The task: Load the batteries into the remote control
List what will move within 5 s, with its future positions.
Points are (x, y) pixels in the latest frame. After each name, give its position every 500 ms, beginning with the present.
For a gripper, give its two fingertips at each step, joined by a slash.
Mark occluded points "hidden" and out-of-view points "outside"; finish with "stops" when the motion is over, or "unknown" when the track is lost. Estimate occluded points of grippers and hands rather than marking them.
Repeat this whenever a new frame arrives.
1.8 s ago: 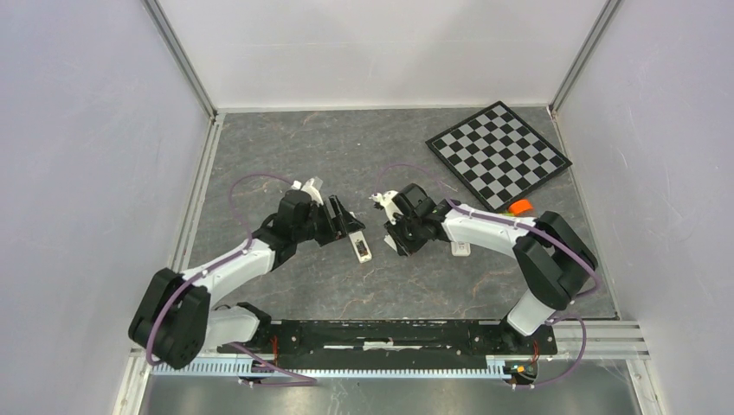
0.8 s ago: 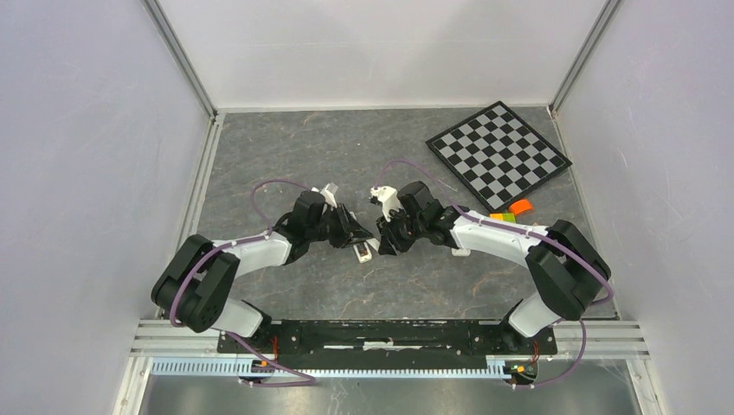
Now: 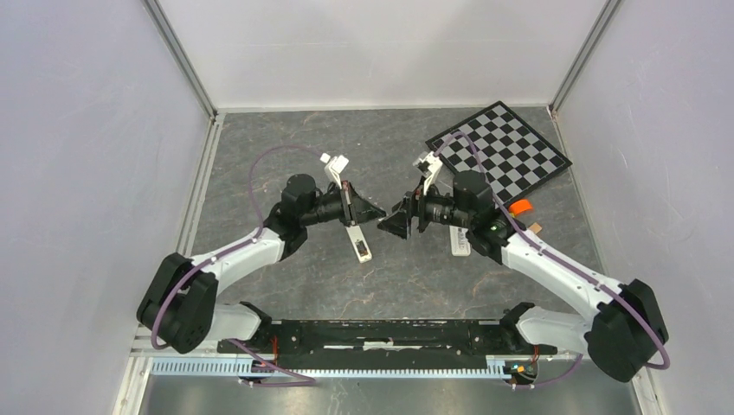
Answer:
small white battery cover: (383, 219) (387, 208) (383, 196) (379, 184) hidden hidden hidden (373, 187) (376, 187) (376, 186) (374, 199)
robot's left gripper: (386, 213)/(386, 213) (390, 203)/(390, 203) (385, 186)/(391, 195) (364, 172)/(380, 164) (370, 173)/(378, 166) (378, 170)/(378, 170) (368, 174)/(368, 174) (373, 176)/(373, 176) (378, 175)/(378, 175) (378, 173)/(378, 173) (347, 174)/(365, 169)
robot's right gripper: (378, 224)/(391, 210) (383, 216)/(386, 210) (385, 210)/(385, 210) (381, 188)/(381, 188) (381, 178)/(381, 178) (380, 176)/(381, 176) (371, 205)/(395, 175) (379, 194)/(397, 186) (378, 195)/(384, 194) (380, 189)/(381, 189) (380, 204)/(380, 204)

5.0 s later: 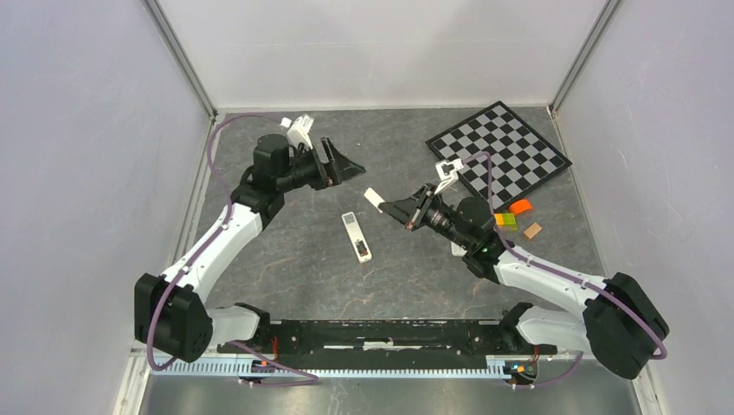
small white battery cover: (374, 199) (367, 246) (366, 259) (376, 251) (371, 236) (370, 236) (371, 239) (371, 242) (372, 244) (372, 242) (371, 236)
robot's left gripper: (346, 174)/(364, 169) (321, 197)/(344, 187) (319, 211)/(339, 202) (315, 227)/(334, 217) (314, 234)/(333, 225) (322, 242)/(336, 236) (328, 239)/(336, 235) stops
robot's right gripper: (380, 204)/(380, 204) (365, 266)/(365, 266) (374, 260)/(374, 260) (380, 253)/(380, 253) (377, 237)/(377, 237) (379, 239)/(379, 239) (379, 237)/(379, 237) (379, 240)/(379, 240) (382, 249)/(382, 249) (380, 242)/(380, 242) (377, 237)/(377, 237)

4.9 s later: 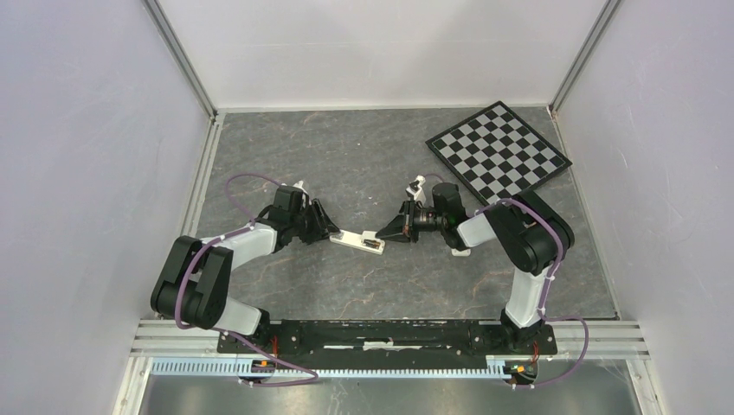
robot's left gripper: (329, 235)/(339, 230) (330, 235)/(338, 230) (330, 235)/(338, 231) (331, 234)/(339, 231) (330, 234)/(339, 230) (328, 234)/(339, 229) (327, 234)/(341, 228) (330, 236)/(342, 231) (330, 236)/(343, 230) (328, 242)/(340, 236) (314, 243)/(333, 234)
robot's right gripper: (377, 236)/(377, 236) (378, 242)/(378, 242) (379, 245)/(379, 245) (379, 246)/(379, 246) (378, 245)/(382, 249) (380, 244)/(390, 250) (378, 243)/(387, 245) (381, 246)/(384, 246) (381, 246)/(385, 247) (377, 242)/(382, 242) (376, 241)/(388, 240)

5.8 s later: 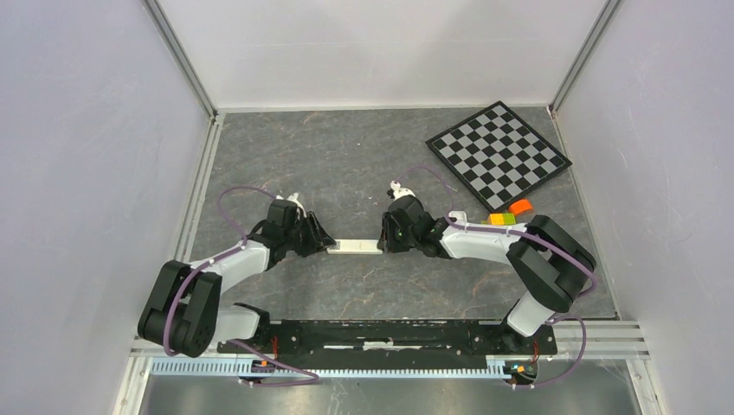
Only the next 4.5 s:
slim white remote control: (356, 246) (356, 246) (356, 246) (355, 245) (355, 243) (354, 241) (354, 241) hidden hidden (447, 229)
small white battery cover: (372, 246) (372, 246) (372, 246) hidden hidden hidden hidden hidden hidden (450, 244)
robot's left gripper: (326, 246)/(334, 242) (329, 245)/(335, 243) (320, 241)/(337, 232) (290, 218)/(316, 205) (282, 222)/(310, 211) (281, 229)/(310, 218) (280, 233)/(308, 222) (278, 234)/(306, 224) (277, 237)/(306, 227) (257, 214)/(289, 206)
robot's right gripper: (379, 245)/(385, 244) (379, 246)/(380, 246) (378, 243)/(394, 239) (363, 251)/(376, 224) (357, 247)/(360, 236) (362, 254)/(370, 235) (370, 242)/(376, 234) (442, 235)/(453, 234) (434, 232)/(460, 232) (488, 196)/(525, 203)

